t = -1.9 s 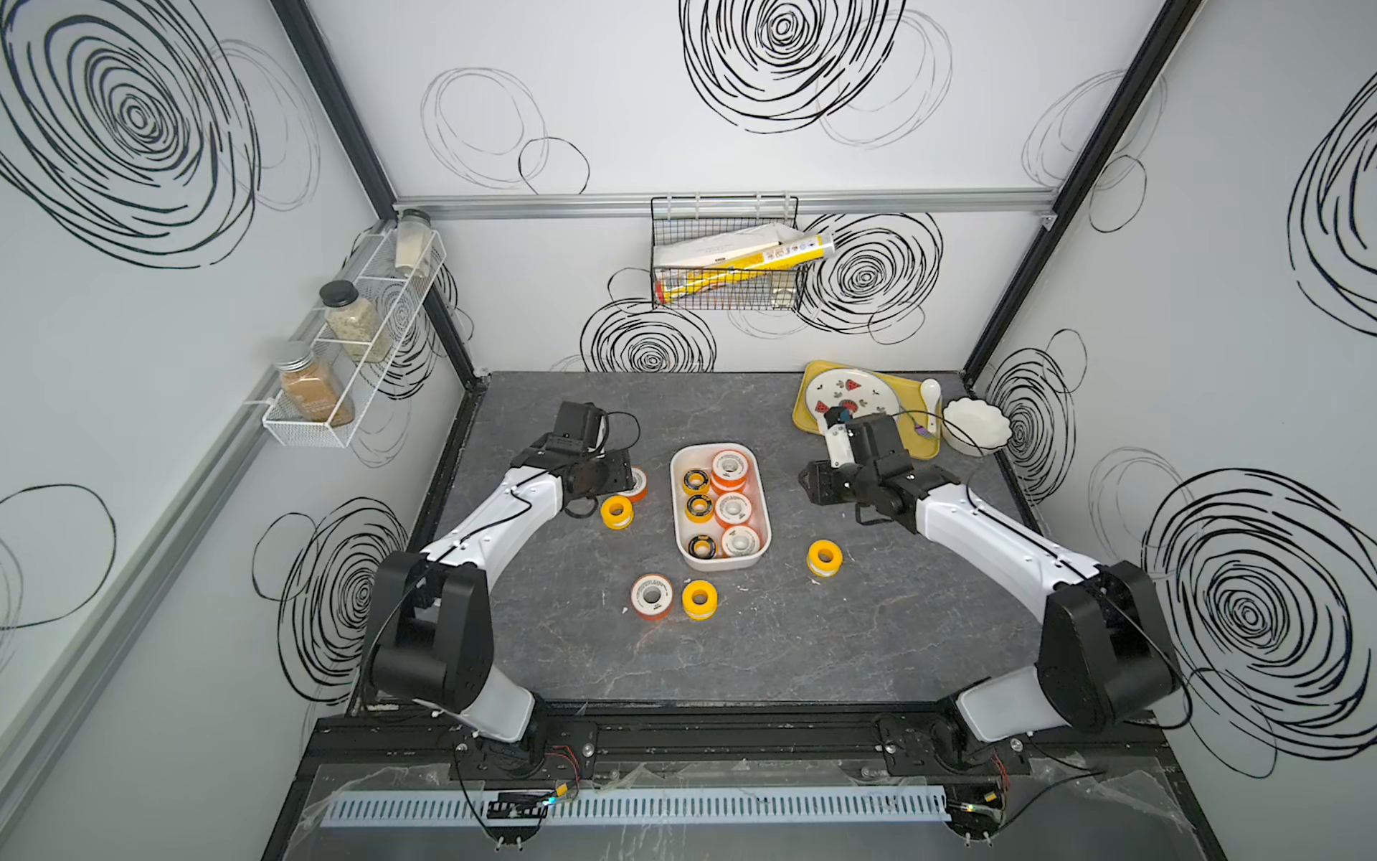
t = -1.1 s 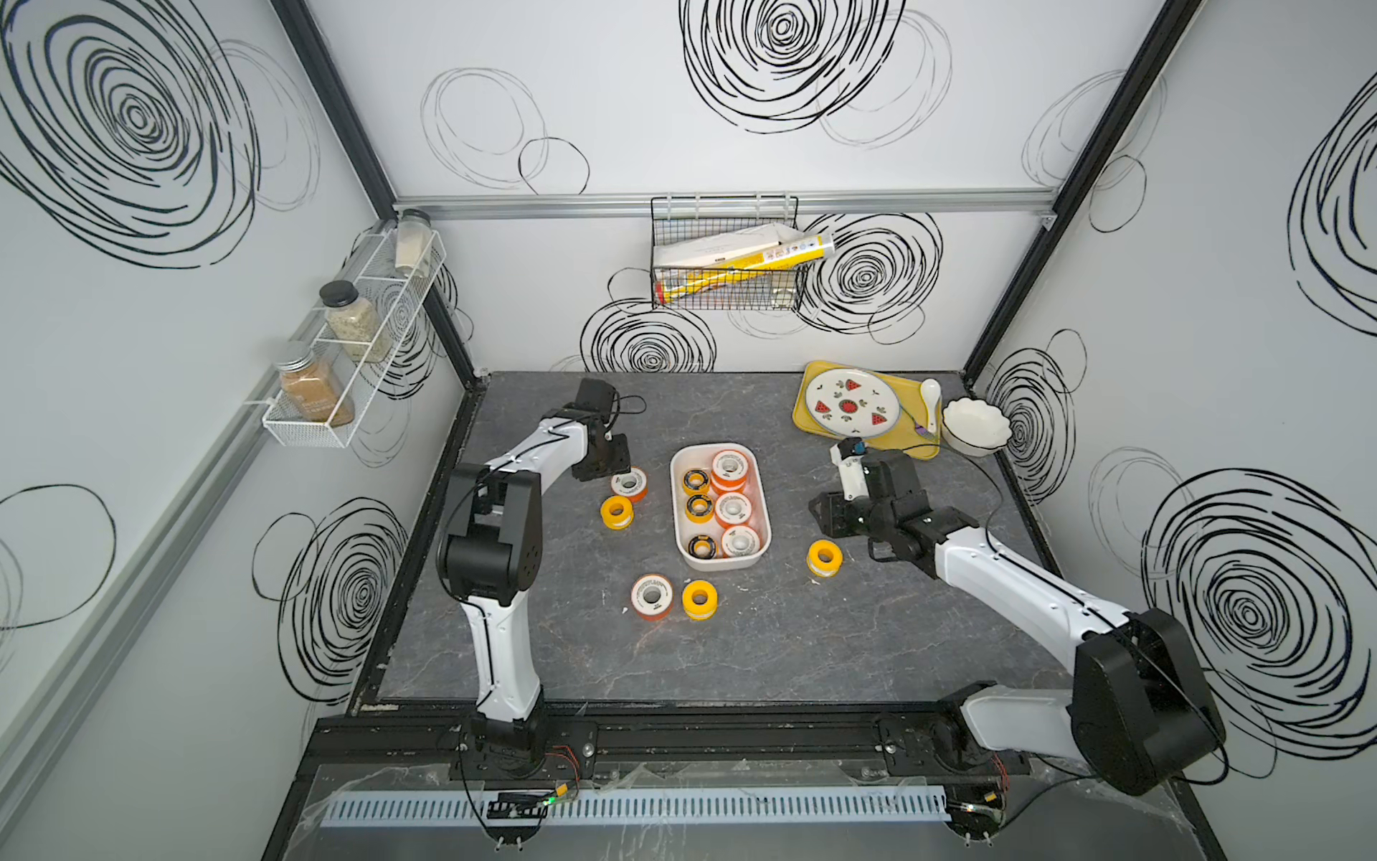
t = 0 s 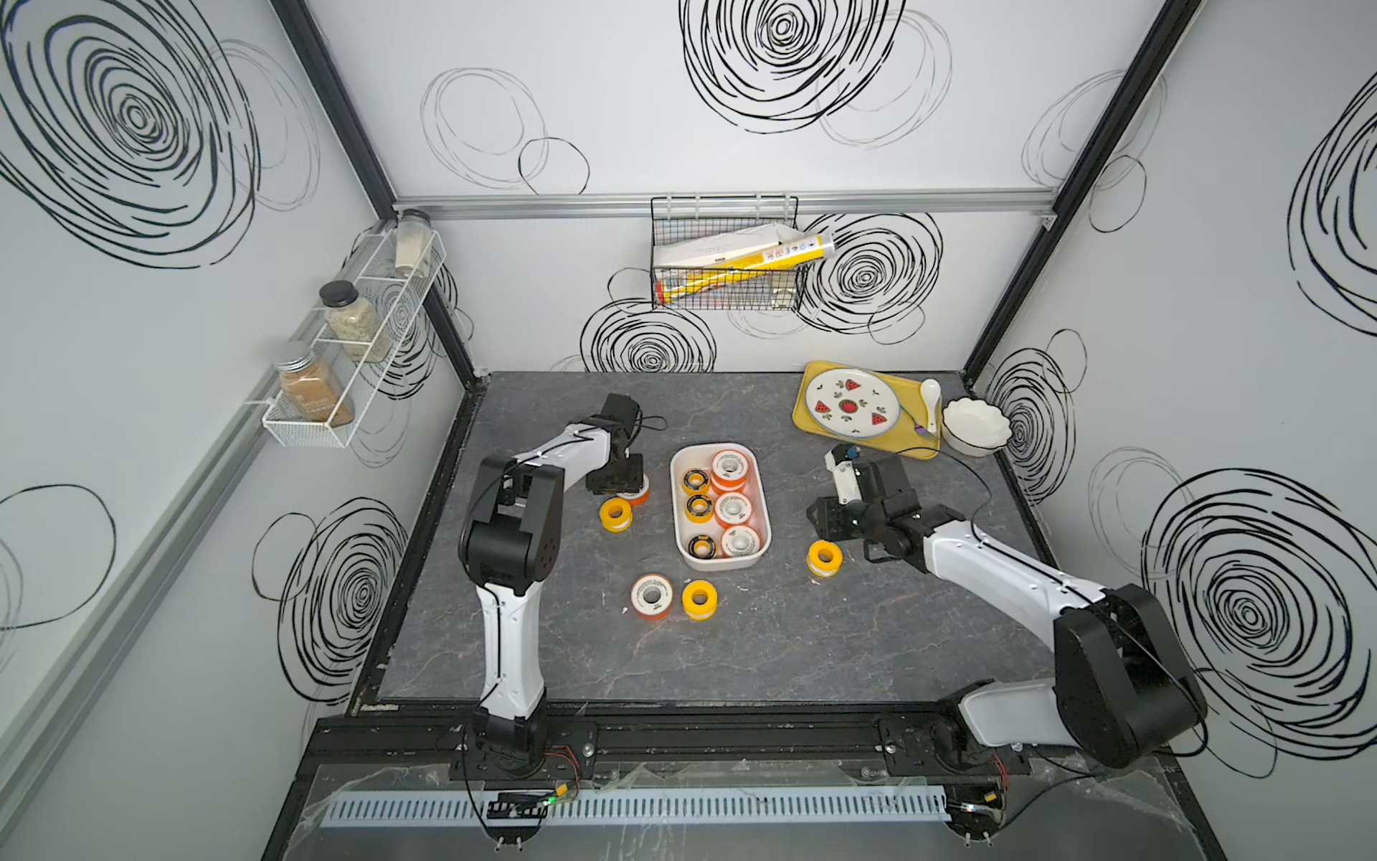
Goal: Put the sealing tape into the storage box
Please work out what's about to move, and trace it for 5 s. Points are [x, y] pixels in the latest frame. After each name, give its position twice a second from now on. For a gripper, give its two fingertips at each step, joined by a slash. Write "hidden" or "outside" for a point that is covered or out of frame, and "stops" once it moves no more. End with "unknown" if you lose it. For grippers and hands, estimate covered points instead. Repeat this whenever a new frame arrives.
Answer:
white and orange tape roll: [633, 489] [630, 486] [635, 471] [641, 467] [647, 465] [654, 465] [678, 471] [716, 487] [737, 501] stops
robot's left gripper: [612, 488]/[632, 488] [612, 485]/[628, 484] [615, 472]/[630, 472] [623, 468]/[638, 468] [629, 467]/[643, 467] [633, 466]/[649, 466] [655, 467]/[670, 469] [711, 484]/[726, 489] [722, 494]/[737, 500] [725, 504]/[740, 508] [729, 504]/[744, 508]
robot's right gripper: [807, 514]/[828, 511] [789, 521]/[807, 519] [760, 477]/[776, 476] [756, 471]/[771, 470] [751, 472]/[762, 472] [753, 473]/[758, 474] [771, 476]/[776, 477] stops

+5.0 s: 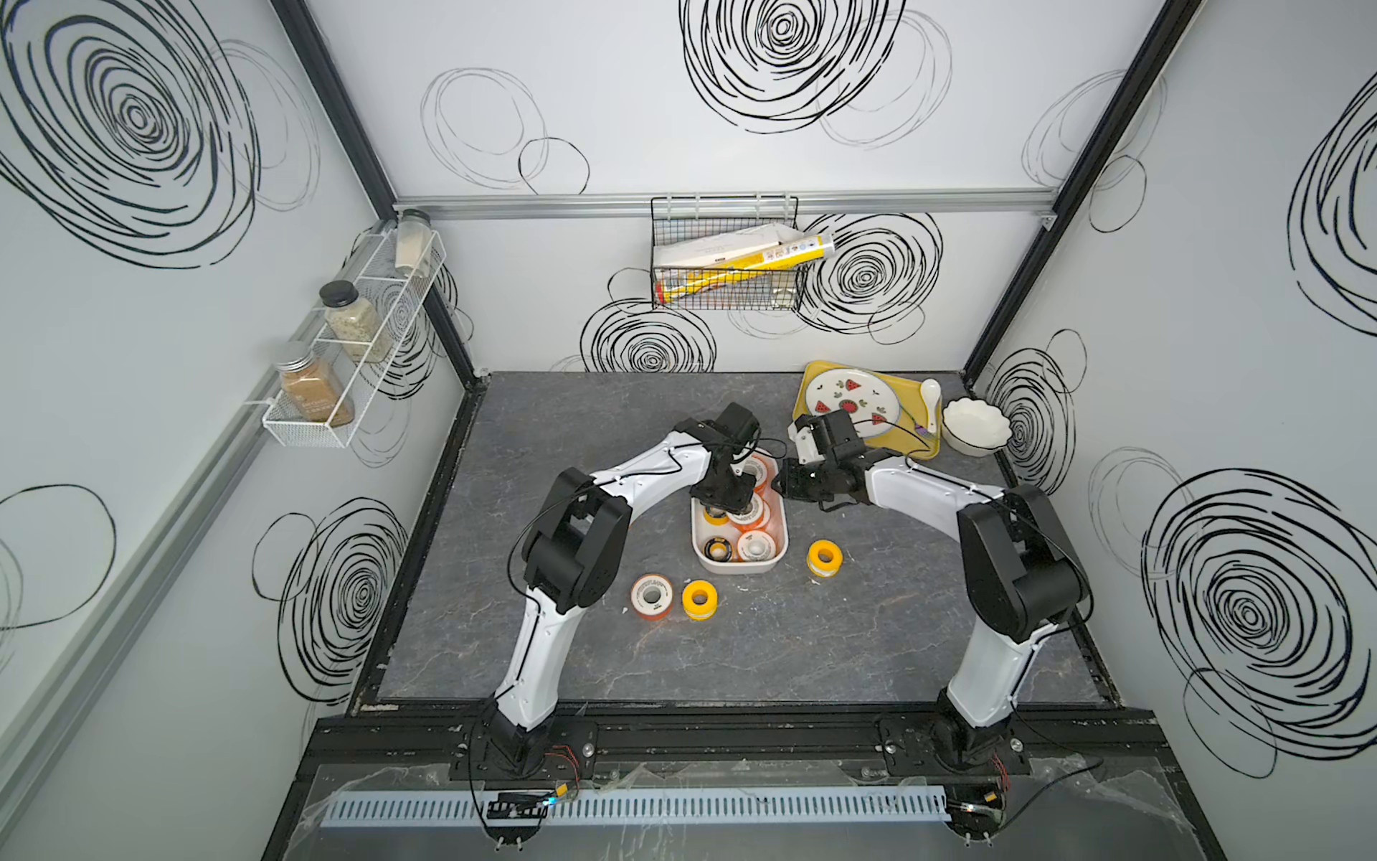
robot's left gripper: [729, 505]/[744, 509] [733, 502]/[748, 506] [733, 502]/[751, 507] [732, 494]/[754, 499] [684, 459]/[710, 462] [590, 443]/[616, 439] [571, 447]/[597, 440] [564, 448]/[590, 440] stops
robot's right gripper: [771, 485]/[779, 486] [770, 486]/[778, 487] [770, 486]/[778, 487] [770, 485]/[780, 486] [776, 475]/[788, 475] [773, 483]/[785, 480] [722, 531]/[733, 523] [669, 578]/[680, 565] [637, 608]/[651, 590] stops

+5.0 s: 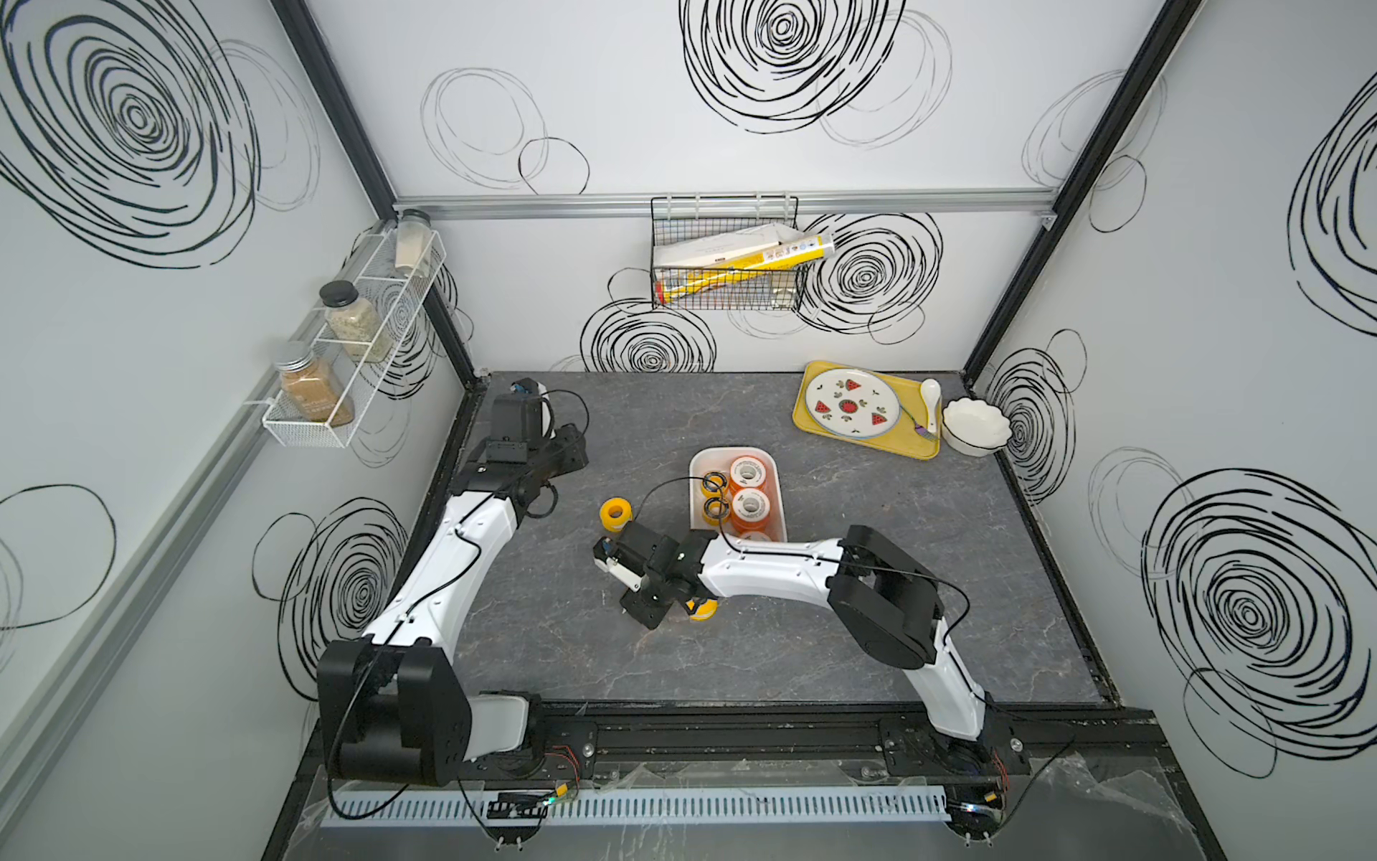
white and orange tape roll: hidden hidden [646, 547] [722, 517] [749, 520] [756, 528] [753, 537] stops
robot's right gripper: [632, 612]/[646, 594] [635, 602]/[645, 590] [633, 557]/[644, 547] [701, 520]/[713, 515] [736, 526]/[748, 522] [743, 536]/[757, 531] [741, 544]/[755, 539] [742, 545]/[755, 540] [741, 549]/[759, 541] [739, 548]/[762, 539] [743, 522]/[768, 515]

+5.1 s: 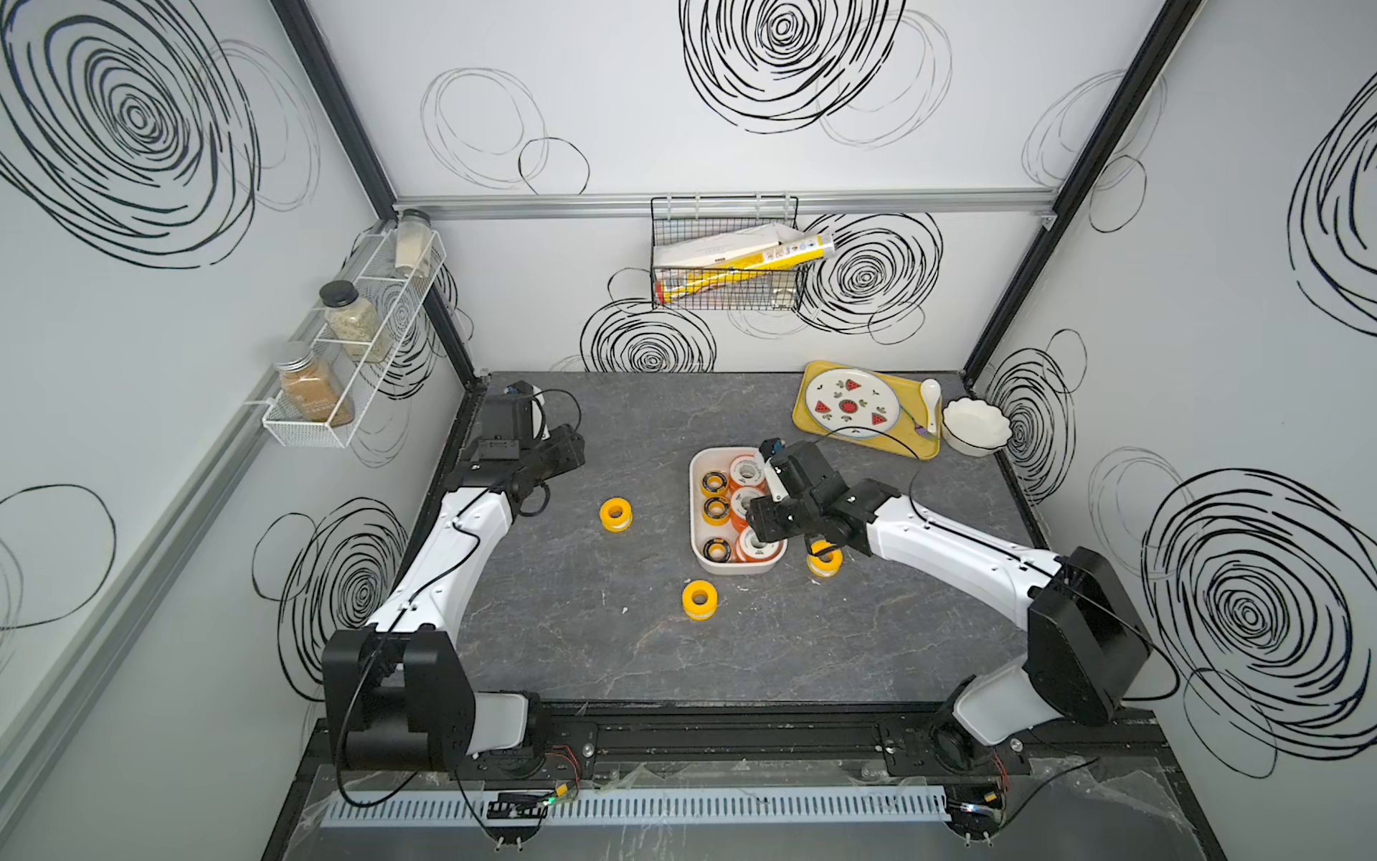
robot's left gripper: [558, 450]/[582, 441] [560, 453]/[585, 443] [562, 454]/[586, 445] [562, 455]/[586, 446] [563, 456]/[587, 447] [566, 474]/[595, 462] [590, 493]/[632, 483] [593, 507]/[638, 501] [599, 511]/[639, 507] stops
robot's right gripper: [748, 518]/[772, 512] [756, 520]/[771, 517] [763, 537]/[775, 534] [761, 536]/[773, 533] [767, 510]/[780, 507] [804, 496]/[818, 496] [816, 505]/[828, 507] [813, 507]/[825, 508] [809, 511]/[821, 512] stops

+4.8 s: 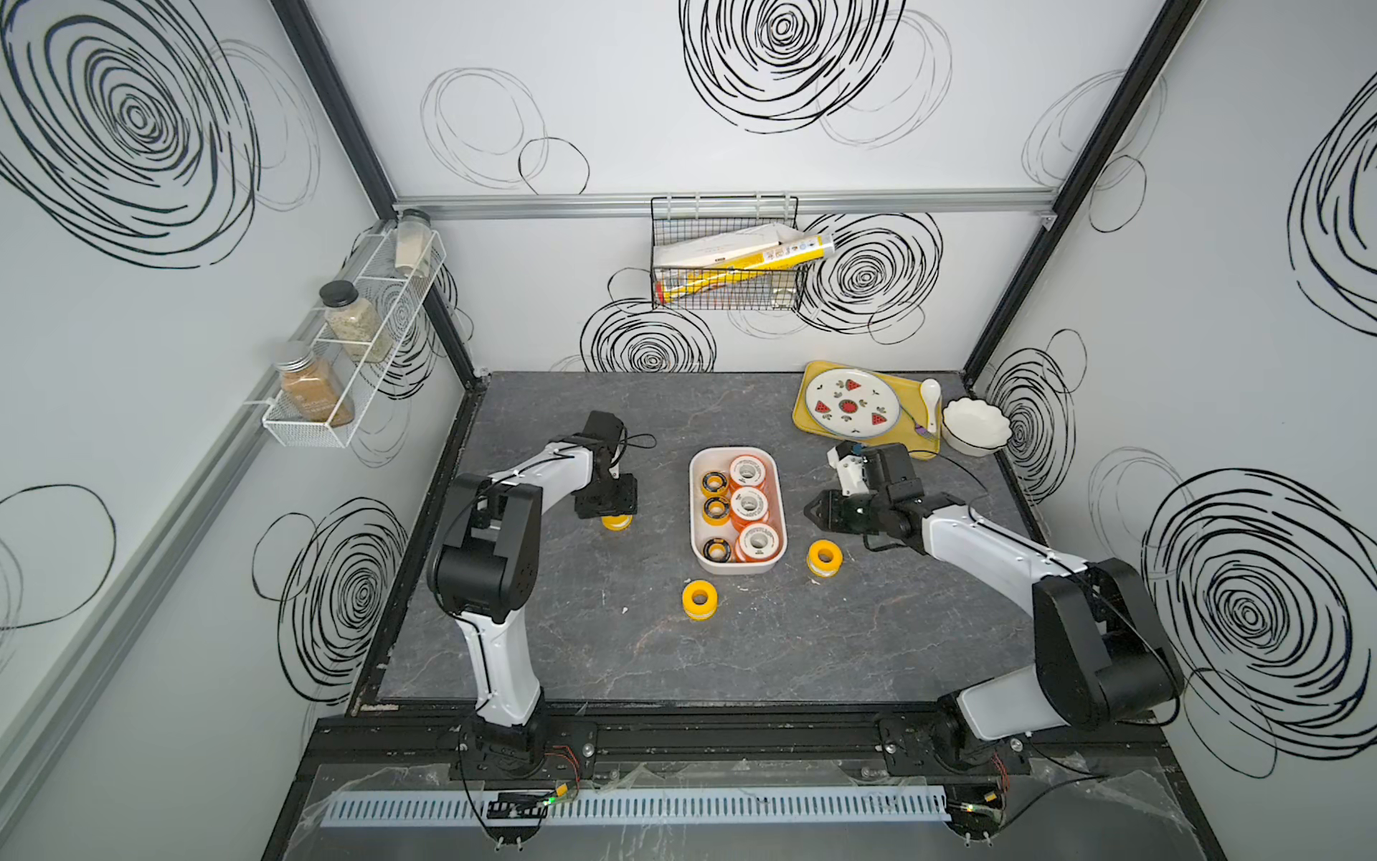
yellow tape roll: [615, 514] [615, 507] [638, 489] [678, 467] [701, 464] [708, 469] [709, 473] stops
robot's left gripper: [603, 513]/[633, 510] [605, 508]/[633, 506] [622, 491]/[652, 491] [666, 459]/[695, 462] [698, 458]/[727, 463] stops
robot's right gripper: [805, 511]/[817, 513] [789, 497]/[801, 499] [774, 484]/[785, 486] [776, 482]/[787, 485] [776, 486]/[783, 487] stops

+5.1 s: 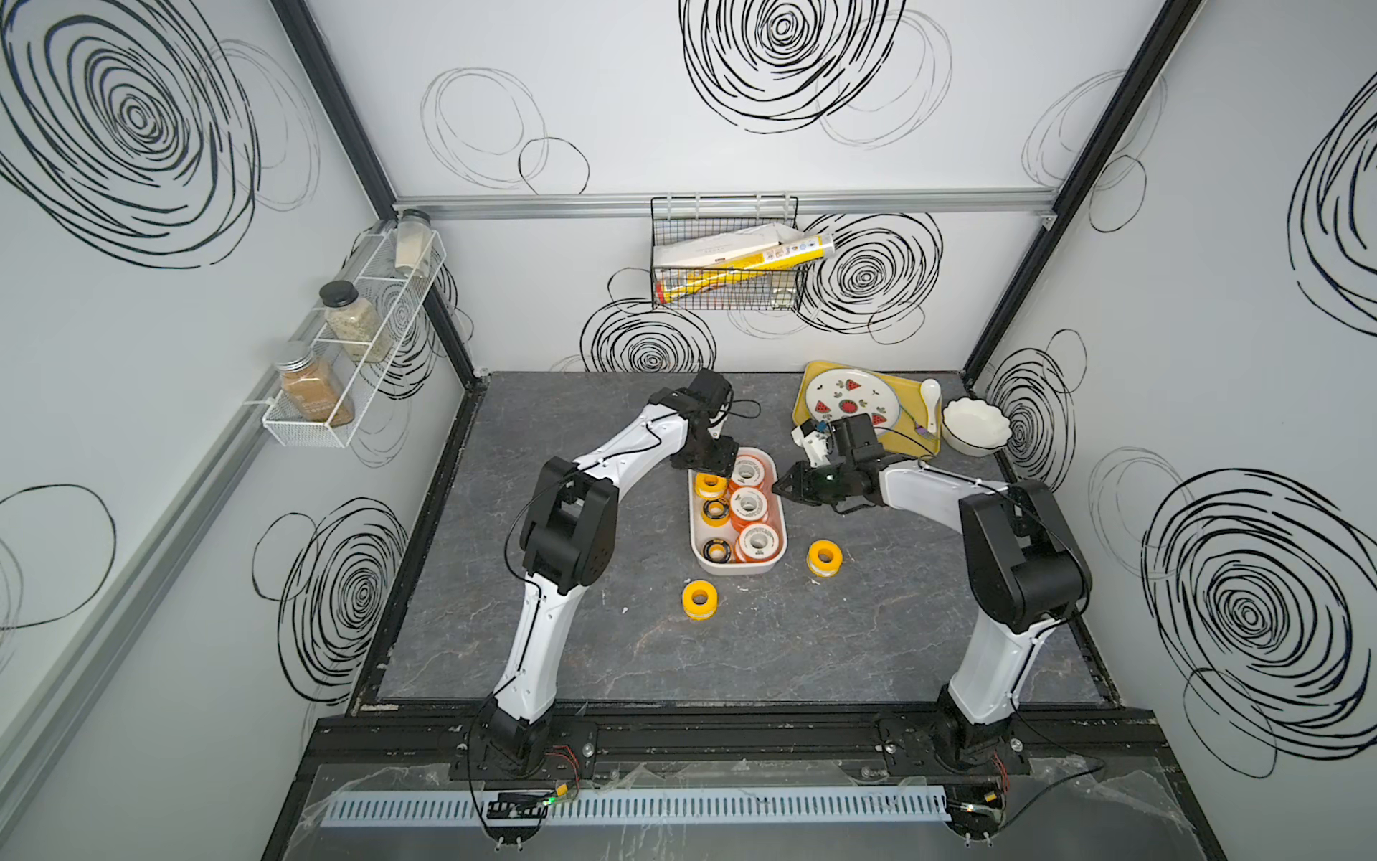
robot's left gripper: [700, 465]/[732, 471] [701, 470]/[726, 475] [709, 477]/[713, 478] [713, 479]/[716, 480] [712, 482]/[715, 483] [711, 475]/[716, 476] [709, 472]/[720, 473] [680, 429]/[700, 430] [606, 461]/[631, 457] [586, 447]/[615, 441] [585, 450]/[612, 443]
robot's right gripper: [771, 490]/[777, 491] [771, 490]/[777, 491] [771, 491]/[777, 492] [771, 491]/[777, 492] [771, 491]/[777, 492] [771, 491]/[777, 493] [774, 492]/[781, 493] [803, 483]/[815, 483] [825, 514]/[842, 514] [827, 542]/[853, 540] [807, 558]/[846, 551]

